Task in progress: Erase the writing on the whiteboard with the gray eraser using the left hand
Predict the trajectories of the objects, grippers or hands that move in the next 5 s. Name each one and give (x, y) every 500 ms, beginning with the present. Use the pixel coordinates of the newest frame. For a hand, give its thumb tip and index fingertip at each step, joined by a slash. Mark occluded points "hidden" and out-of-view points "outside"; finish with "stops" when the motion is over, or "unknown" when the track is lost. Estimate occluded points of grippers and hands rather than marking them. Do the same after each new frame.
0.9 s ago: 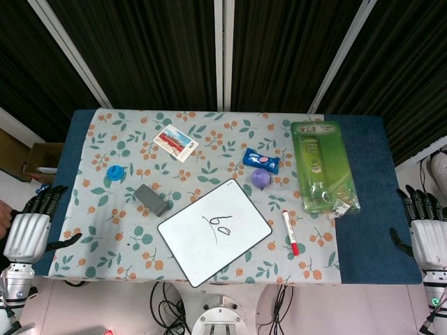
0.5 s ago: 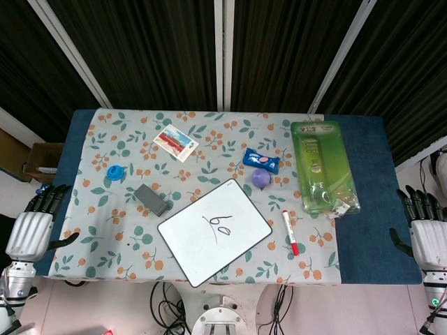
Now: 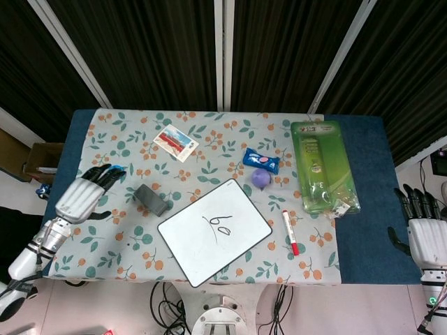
gray eraser: (152, 200) (152, 200) (152, 200) (152, 200) (152, 200) (154, 200) (177, 218) (198, 242) (207, 248) (212, 239) (216, 228)
left robot hand: (111, 213)/(126, 172) (138, 216)/(161, 186) (145, 216)/(162, 193) (147, 214)/(163, 194) (148, 213)/(163, 194) (151, 211)/(164, 194) (173, 229)/(187, 210) (193, 251)/(210, 235) (201, 256)/(219, 241) (207, 248)/(223, 231) (211, 238)/(227, 221)
right robot hand: (390, 227)/(395, 188) (393, 226)/(400, 188) (394, 226)/(400, 188) (394, 226)/(400, 188) (394, 226)/(401, 188) (394, 226)/(400, 187) (392, 225)/(398, 188) (397, 226)/(405, 188) (401, 227)/(410, 189) stops

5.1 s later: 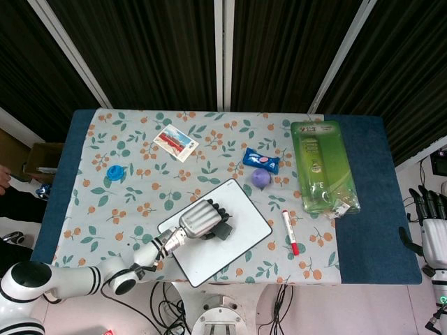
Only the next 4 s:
gray eraser: (217, 226) (217, 210) (223, 210) (230, 232) (218, 248) (189, 234) (148, 198) (145, 202) (145, 196)
left robot hand: (212, 236)/(228, 218) (214, 220)/(227, 202) (222, 220)/(235, 202) (227, 240)/(242, 223) (214, 257)/(233, 239) (186, 243)/(204, 224) (147, 209)/(158, 187) (146, 214)/(154, 191) (140, 207)/(153, 184)
right robot hand: (401, 227)/(410, 189) (403, 226)/(412, 188) (404, 228)/(413, 189) (404, 228)/(413, 190) (403, 229)/(412, 190) (402, 228)/(411, 191) (394, 227)/(401, 188) stops

